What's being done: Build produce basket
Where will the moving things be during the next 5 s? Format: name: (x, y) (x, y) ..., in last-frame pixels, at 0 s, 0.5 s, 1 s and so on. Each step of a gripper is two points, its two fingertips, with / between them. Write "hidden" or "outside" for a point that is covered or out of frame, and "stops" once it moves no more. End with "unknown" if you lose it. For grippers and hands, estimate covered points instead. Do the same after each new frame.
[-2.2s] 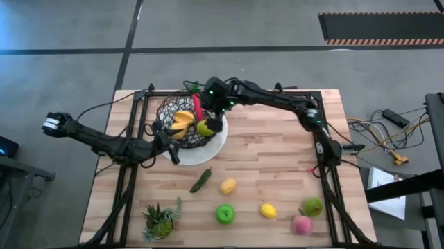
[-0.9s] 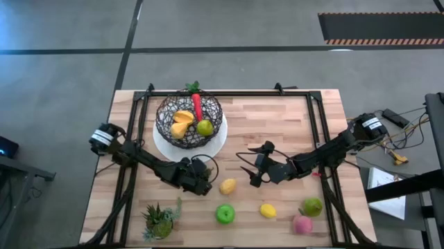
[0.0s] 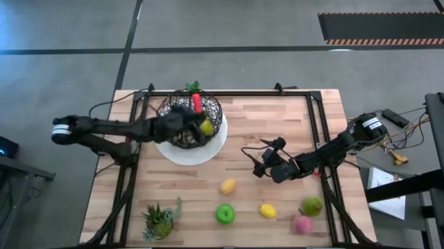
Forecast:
tan potato: (228, 186) (228, 186) (228, 186) (228, 186) (228, 186) (228, 186) (217, 153) (196, 112) (187, 106) stops
robot's left gripper: (202, 112)/(205, 115) (199, 112)/(205, 116) (197, 107)/(203, 113) (200, 132)/(203, 140) (207, 156)/(208, 165) (206, 155)/(207, 164) (179, 130)/(184, 137) (176, 130)/(181, 137) (173, 127)/(178, 134) (176, 129)/(181, 136) (177, 138)/(181, 146)
robot's right gripper: (248, 154)/(259, 141) (248, 150)/(259, 138) (248, 150)/(259, 137) (243, 174)/(247, 158) (235, 190)/(232, 173) (226, 195)/(220, 181) (216, 163)/(215, 152) (191, 114)/(193, 105) (182, 106)/(186, 98) (181, 105)/(187, 95) (194, 101)/(197, 92)

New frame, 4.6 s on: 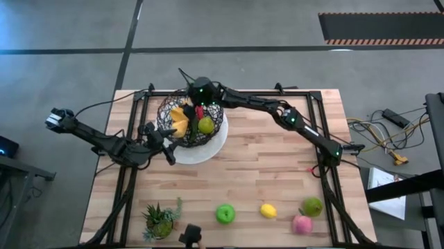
green apple: (225, 214) (225, 214) (225, 214) (227, 219) (233, 226) (242, 226) (251, 217) (256, 215) (246, 226) (245, 231) (244, 239)
robot's left gripper: (176, 129)/(181, 137) (179, 142)/(182, 151) (202, 175)/(203, 185) (221, 199)/(220, 209) (218, 206)/(212, 224) (230, 219)/(221, 237) (234, 214)/(227, 232) (236, 211)/(229, 231) (237, 208)/(231, 227) (228, 214)/(220, 234) (229, 221)/(221, 240)
robot's right gripper: (180, 102)/(185, 92) (202, 107)/(204, 98) (228, 156)/(231, 149) (243, 194)/(246, 186) (235, 220)/(237, 210) (260, 228)/(265, 219) (259, 230)/(260, 222) (262, 212)/(263, 210) (257, 223)/(257, 223) (245, 222)/(245, 222) (259, 243)/(259, 243)

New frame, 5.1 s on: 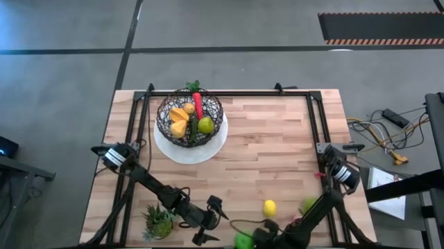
green apple: (243, 241) (238, 225) (233, 209) (234, 210) (231, 207) (223, 202) (215, 197) (201, 161) (189, 128) hidden hidden
robot's left gripper: (229, 221)/(221, 240) (230, 210)/(225, 230) (233, 201)/(229, 221) (235, 201)/(232, 221) (231, 198)/(229, 217) (232, 198)/(229, 218) (225, 197)/(223, 213) (193, 146)/(196, 161) (182, 122)/(178, 135) (182, 119)/(175, 134) (183, 113)/(180, 130)
robot's right gripper: outside/(253, 248) (234, 228)/(234, 228) (231, 223)/(231, 223) (234, 224)/(234, 224) (246, 218)/(246, 218) (236, 210)/(236, 210) (236, 213)/(236, 213) (243, 215)/(243, 215) stops

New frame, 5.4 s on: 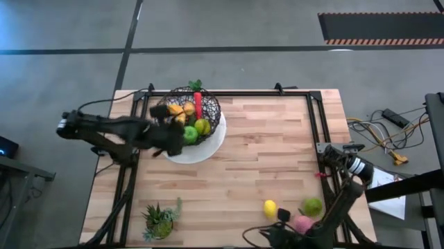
yellow lemon: (269, 207) (266, 202) (263, 197) (259, 191) (248, 185) (242, 183) (233, 183) (220, 185) hidden hidden (210, 179)
robot's left gripper: (176, 115)/(182, 134) (186, 168)/(189, 191) (194, 182)/(196, 203) (191, 183)/(193, 205) (189, 187)/(189, 209) stops
robot's right gripper: (260, 232)/(260, 232) (271, 224)/(274, 219) (262, 208)/(270, 200) (259, 197)/(263, 193) (253, 195)/(254, 193) (249, 191)/(251, 184) (237, 188)/(238, 176) (223, 190)/(223, 179) (212, 199)/(213, 181) (219, 200)/(218, 183) (215, 192)/(214, 182)

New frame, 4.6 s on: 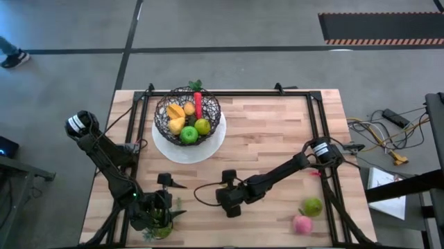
yellow lemon: hidden (210, 179) hidden hidden hidden (206, 115) stops
pink peach: (302, 224) (302, 224) (302, 224) (302, 224) hidden hidden (302, 224) (300, 222) (290, 218) (266, 213) (243, 209)
robot's left gripper: (187, 189)/(186, 211) (187, 189)/(186, 211) (187, 189)/(186, 211) (187, 190)/(187, 211) (189, 192)/(189, 213) (192, 185)/(194, 206) (195, 183)/(198, 203) (195, 182)/(199, 203) (196, 182)/(199, 203) (202, 189)/(204, 210) (210, 193)/(211, 213)
robot's right gripper: (221, 201)/(219, 185) (206, 182)/(207, 172) (199, 108)/(206, 101) (200, 104)/(208, 97) (217, 147)/(220, 135) (275, 220)/(278, 208) (304, 241)/(311, 225) (305, 235)/(304, 216) (294, 226)/(292, 211) (242, 213)/(244, 198) (233, 214)/(233, 197)

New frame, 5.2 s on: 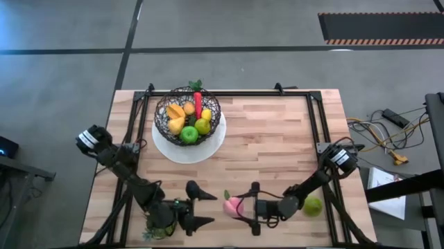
pink peach: (233, 207) (231, 208) (229, 210) (229, 210) (229, 210) (223, 204) (206, 172) (189, 139) (178, 114) (186, 112) (187, 112)
robot's left gripper: (216, 198)/(215, 218) (232, 204)/(229, 219) (231, 197)/(232, 212) (232, 195)/(233, 210) (233, 199)/(233, 211) (228, 205)/(227, 217) (188, 141)/(194, 155) (165, 113)/(174, 122) (171, 114)/(180, 125) (164, 101)/(176, 112) (178, 120)/(186, 134)
robot's right gripper: (232, 215)/(233, 198) (229, 215)/(229, 198) (229, 218)/(228, 200) (229, 218)/(228, 200) (229, 219)/(228, 200) (232, 215)/(233, 195) (243, 212)/(247, 194) (242, 213)/(246, 195) (242, 214)/(246, 196) (242, 214)/(246, 196) (255, 222)/(258, 202)

